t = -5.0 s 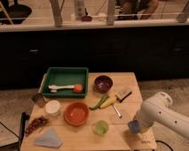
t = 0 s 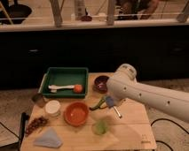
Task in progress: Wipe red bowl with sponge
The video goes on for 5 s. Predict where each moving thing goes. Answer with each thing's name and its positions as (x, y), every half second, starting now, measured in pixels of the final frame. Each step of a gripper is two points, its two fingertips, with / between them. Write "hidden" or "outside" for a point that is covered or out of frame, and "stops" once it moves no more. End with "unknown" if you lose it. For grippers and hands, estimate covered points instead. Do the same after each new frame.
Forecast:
blue sponge: (110, 102) (107, 103) (103, 104) (100, 104) (97, 105) (93, 106) (90, 107) (87, 108) (83, 109) (80, 110) (76, 111)
robot's right gripper: (114, 100)/(114, 99) (111, 101)/(110, 100) (104, 101)/(104, 100) (98, 103)/(97, 102) (93, 104)/(92, 103) (88, 103)/(87, 102) (85, 104)/(83, 103) (81, 104)/(80, 103) (80, 105)/(79, 104) (79, 106)/(78, 106) (78, 108)/(77, 107)

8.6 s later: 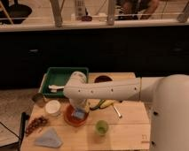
blue sponge: (79, 114) (76, 110) (70, 110) (73, 117) (80, 118) (81, 110) (72, 109) (74, 113) (80, 117) (82, 112) (76, 107)
robot's right gripper: (80, 111)/(79, 111) (77, 108)/(76, 108) (71, 108)/(69, 108) (72, 116)/(70, 116) (79, 116)/(78, 116) (82, 107)/(80, 107) (72, 107)/(71, 107) (70, 114)/(69, 114) (79, 117)/(77, 117) (82, 110)/(81, 110) (76, 105)/(75, 105)

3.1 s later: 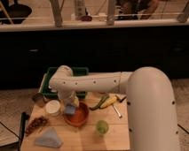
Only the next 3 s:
blue sponge: (70, 109) (75, 114) (81, 118) (81, 111) (75, 108) (74, 114) (81, 116)
robot's right gripper: (70, 108)/(69, 108) (71, 115)/(70, 115) (81, 116)/(80, 116) (82, 108)/(80, 108) (74, 106)/(73, 106) (72, 115)/(71, 115) (81, 115)/(80, 115)

